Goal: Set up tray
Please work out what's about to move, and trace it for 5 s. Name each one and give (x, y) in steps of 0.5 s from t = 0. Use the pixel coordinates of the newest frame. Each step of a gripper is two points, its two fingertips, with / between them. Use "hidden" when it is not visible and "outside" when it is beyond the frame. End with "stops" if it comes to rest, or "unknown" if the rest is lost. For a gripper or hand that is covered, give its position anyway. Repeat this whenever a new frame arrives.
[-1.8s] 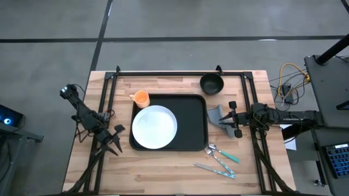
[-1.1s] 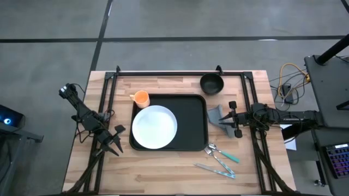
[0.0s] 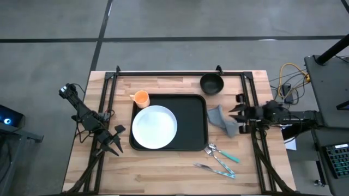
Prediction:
robot's right gripper: (231, 114)/(230, 111) (268, 104)/(269, 102) (257, 81)/(259, 79) (220, 85)/(221, 83) (223, 81)/(223, 80) (220, 83)/(220, 81) (216, 84)/(217, 82) (213, 80)/(213, 79) (213, 87)/(214, 85) (215, 95)/(216, 89) (212, 96)/(213, 89)

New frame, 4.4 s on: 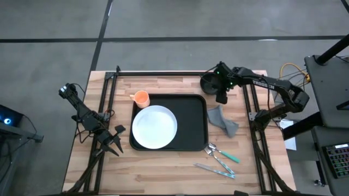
black bowl: (212, 84) (212, 84) (212, 83) (213, 80) (196, 88) (179, 98) (168, 105) (162, 110) (157, 115) (154, 118) (153, 120)
robot's right gripper: (216, 95)/(216, 90) (213, 95)/(214, 88) (211, 94)/(212, 91) (209, 89)/(209, 89) (197, 103)/(197, 103) (184, 111)/(184, 111) (174, 119)/(174, 119) (171, 123)/(171, 123) (167, 125)/(167, 125) (164, 129)/(164, 129) (164, 129)/(164, 129)

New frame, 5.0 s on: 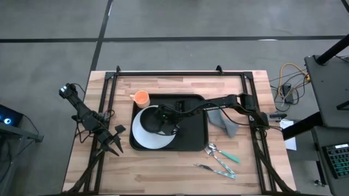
robot's right gripper: (164, 129)/(164, 129) (162, 131)/(162, 131) (163, 130)/(163, 130) (164, 130)/(164, 130) (164, 130)/(164, 130) (165, 132)/(165, 132) (166, 132)/(164, 131) (165, 132)/(163, 130) (164, 131)/(162, 129) (165, 129)/(164, 127) (176, 129)/(175, 127)

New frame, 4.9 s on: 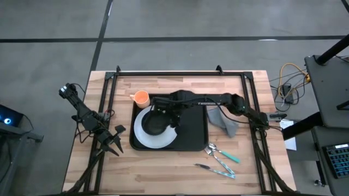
robot's right gripper: (172, 127)/(171, 125) (191, 137)/(190, 137) (214, 138)/(214, 138) (223, 98)/(223, 98) (217, 103)/(217, 103) (214, 106)/(214, 106) (215, 105)/(216, 105) (217, 111)/(219, 109) (220, 113)/(225, 109) (219, 112)/(222, 109) (219, 114)/(220, 112)

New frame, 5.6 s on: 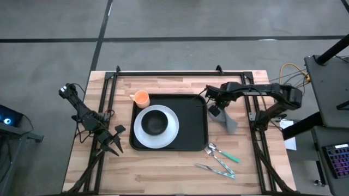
gray cloth napkin: (222, 117) (211, 102) (200, 88) (187, 97) (185, 107) (189, 112) (190, 115) (191, 119) (192, 123) stops
robot's right gripper: (221, 104)/(221, 104) (219, 83)/(219, 83) (195, 83)/(195, 83) (184, 97)/(184, 97) (187, 107)/(187, 107) (190, 117)/(190, 117) (191, 122)/(191, 121) (195, 126)/(195, 122) (195, 130)/(194, 124) (188, 119)/(189, 113) (187, 110)/(190, 104)

